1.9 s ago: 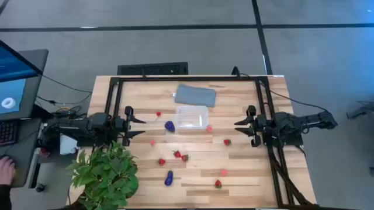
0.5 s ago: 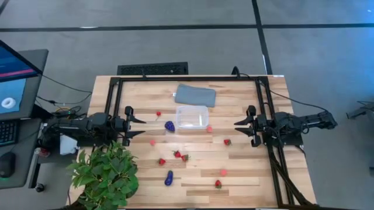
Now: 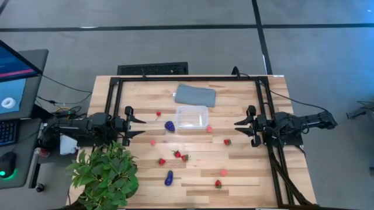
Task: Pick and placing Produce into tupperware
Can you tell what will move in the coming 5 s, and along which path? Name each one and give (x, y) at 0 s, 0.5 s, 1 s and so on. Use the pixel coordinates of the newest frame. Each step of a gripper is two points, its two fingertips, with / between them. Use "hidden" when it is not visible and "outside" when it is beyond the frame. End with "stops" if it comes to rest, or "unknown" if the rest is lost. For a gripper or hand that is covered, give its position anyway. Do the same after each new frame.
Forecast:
robot's left gripper: (146, 123)/(146, 131) (146, 123)/(146, 131) (142, 119)/(141, 126) (139, 113)/(136, 118) (139, 106)/(138, 109) (144, 112)/(144, 115) (143, 110)/(144, 114) (135, 99)/(136, 103) (139, 104)/(139, 109) (140, 105)/(140, 110) (142, 109)/(143, 113)
robot's right gripper: (235, 129)/(234, 124) (235, 129)/(234, 124) (235, 129)/(234, 124) (235, 128)/(234, 123) (240, 123)/(237, 120) (238, 118)/(236, 116) (239, 114)/(238, 112) (244, 113)/(242, 110) (226, 126)/(225, 120) (230, 127)/(231, 124) (235, 132)/(237, 126)

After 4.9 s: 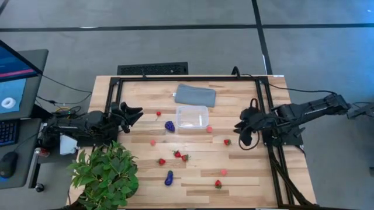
robot's right gripper: (234, 131)/(236, 126) (233, 137)/(236, 130) (232, 139)/(235, 131) (229, 144)/(233, 136) (227, 145)/(230, 137) stops

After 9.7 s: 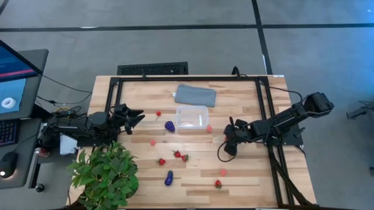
red strawberry: (228, 140) (222, 138) (216, 135) (210, 131) (205, 124) (200, 116) (197, 113) stops
robot's right gripper: (225, 142)/(228, 136) (225, 143)/(227, 138) (218, 142)/(220, 137) (206, 133)/(208, 127) (202, 116)/(205, 110) (195, 112)/(197, 107) (192, 115)/(194, 110) (190, 115)/(194, 108) (205, 120)/(208, 112) (221, 128)/(224, 120) (217, 131)/(221, 123)

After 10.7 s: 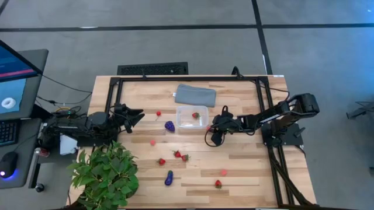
pink raspberry: (209, 129) (212, 129) (215, 129) (214, 123) (207, 112) (196, 111) (188, 116) (182, 119) stops
robot's right gripper: (209, 130)/(211, 126) (211, 131)/(212, 127) (215, 131)/(216, 127) (215, 125)/(216, 122) (206, 111)/(208, 107) (196, 113)/(198, 110) (193, 113)/(196, 107) (204, 126)/(206, 118) (226, 146)/(227, 137) (230, 162)/(231, 152) (229, 175)/(230, 165)

